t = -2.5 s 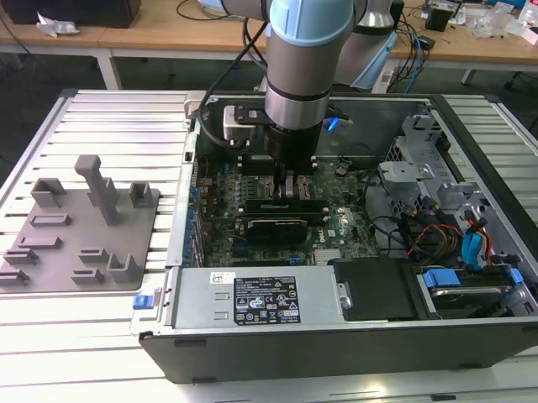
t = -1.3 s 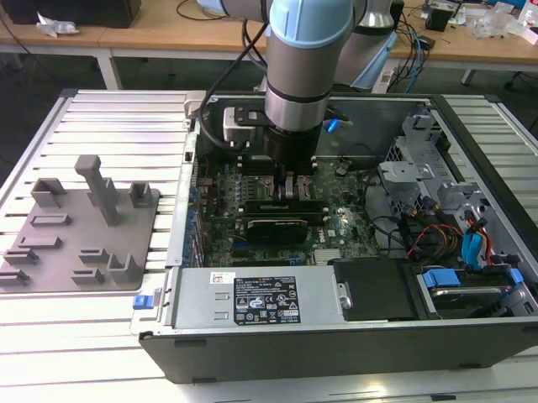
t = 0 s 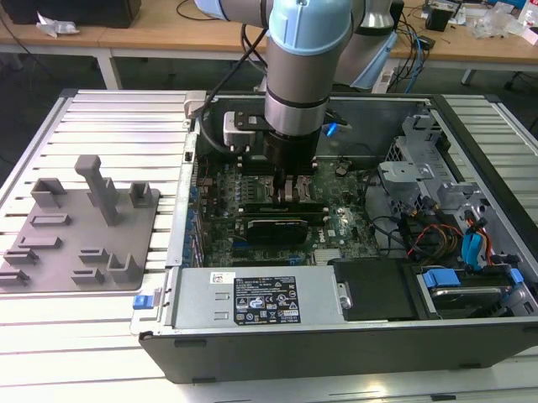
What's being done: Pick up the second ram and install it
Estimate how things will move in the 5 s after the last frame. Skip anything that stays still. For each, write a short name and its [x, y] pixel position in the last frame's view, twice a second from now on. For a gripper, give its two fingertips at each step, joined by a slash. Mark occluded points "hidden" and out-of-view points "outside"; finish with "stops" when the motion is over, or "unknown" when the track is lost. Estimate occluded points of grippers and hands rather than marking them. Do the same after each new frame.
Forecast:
gripper: [275, 219]/[275, 219] [275, 219]/[275, 219] [275, 213]/[276, 217] [278, 209]/[278, 212] [286, 209]/[286, 212] [286, 209]/[286, 212] stops

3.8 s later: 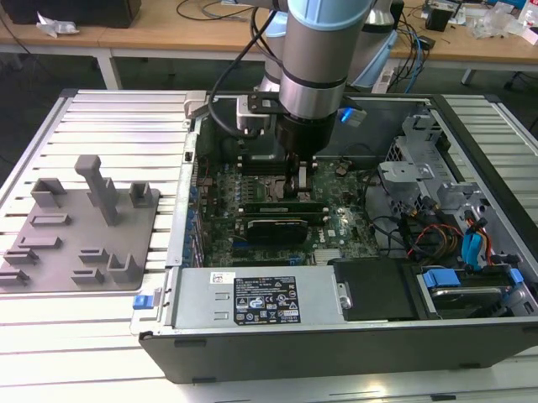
gripper: [286, 209]/[286, 209] [286, 208]/[286, 208] [286, 208]/[286, 208] [292, 207]/[292, 207] [300, 207]/[300, 207] [312, 209]/[312, 209] [314, 210]/[314, 210] [314, 212]/[314, 212] stops

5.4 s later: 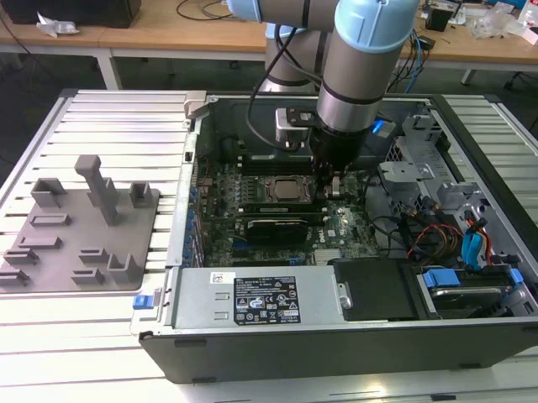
gripper: [314, 215]/[314, 215] [314, 216]/[314, 216] [315, 213]/[315, 213] [317, 205]/[317, 205] [314, 205]/[314, 205] [311, 205]/[311, 205] [308, 205]/[308, 205] [307, 205]/[307, 205] [306, 205]/[306, 205] [290, 205]/[290, 205] [273, 207]/[273, 207]

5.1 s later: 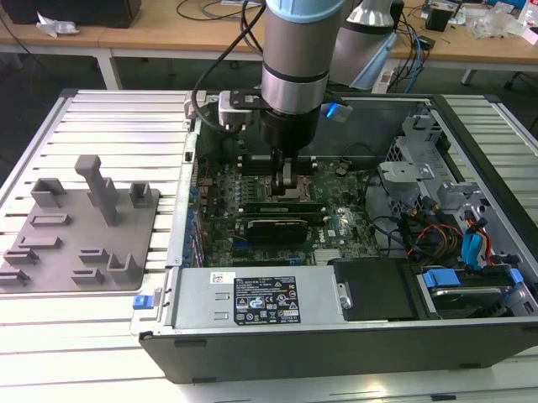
gripper: [272, 207]/[272, 207] [264, 212]/[264, 212] [265, 212]/[265, 212] [265, 214]/[265, 214] [265, 216]/[265, 216] [265, 217]/[265, 217] [265, 217]/[265, 217] [265, 218]/[265, 218] [266, 213]/[266, 213] [268, 212]/[268, 212] [277, 212]/[277, 212]

